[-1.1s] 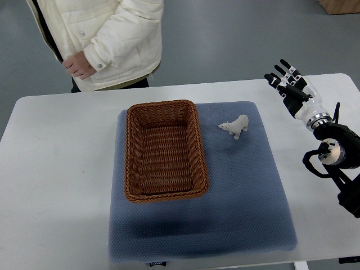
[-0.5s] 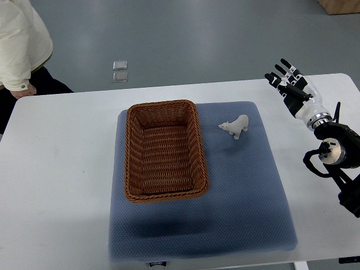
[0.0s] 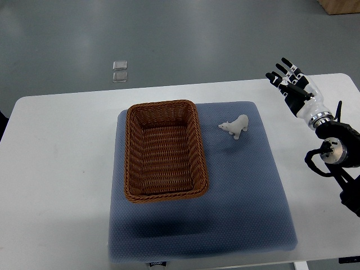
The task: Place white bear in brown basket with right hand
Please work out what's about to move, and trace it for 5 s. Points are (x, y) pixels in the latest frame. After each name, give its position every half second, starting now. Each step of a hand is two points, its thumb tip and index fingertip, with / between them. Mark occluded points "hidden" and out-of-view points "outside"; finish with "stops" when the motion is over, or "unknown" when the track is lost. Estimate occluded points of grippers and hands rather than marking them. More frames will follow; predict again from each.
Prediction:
white toy bear: (235, 126) (235, 126) (235, 126) (235, 126) (235, 126) (235, 126) (235, 126) (235, 126) (235, 122) (216, 106) (160, 107)
white and black robot hand: (268, 75)/(283, 59) (268, 74)/(283, 57) (242, 90)/(254, 57) (241, 131)/(229, 91) (244, 137)/(223, 102) (248, 137)/(223, 107) (246, 138)/(223, 113) (240, 136)/(224, 120) (238, 132)/(227, 116) (218, 116)/(210, 97) (165, 119)/(154, 98)

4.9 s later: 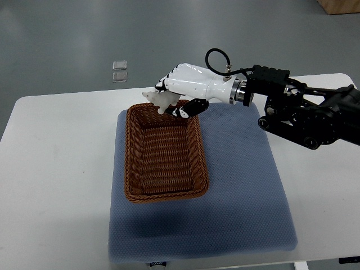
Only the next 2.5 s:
white toy bear: (162, 99) (155, 135) (155, 148) stops
white and black robot hand: (168, 111)/(156, 89) (166, 138)/(149, 113) (181, 130)/(154, 93) (213, 79)/(221, 41) (243, 70)/(261, 44) (248, 77)/(265, 54)

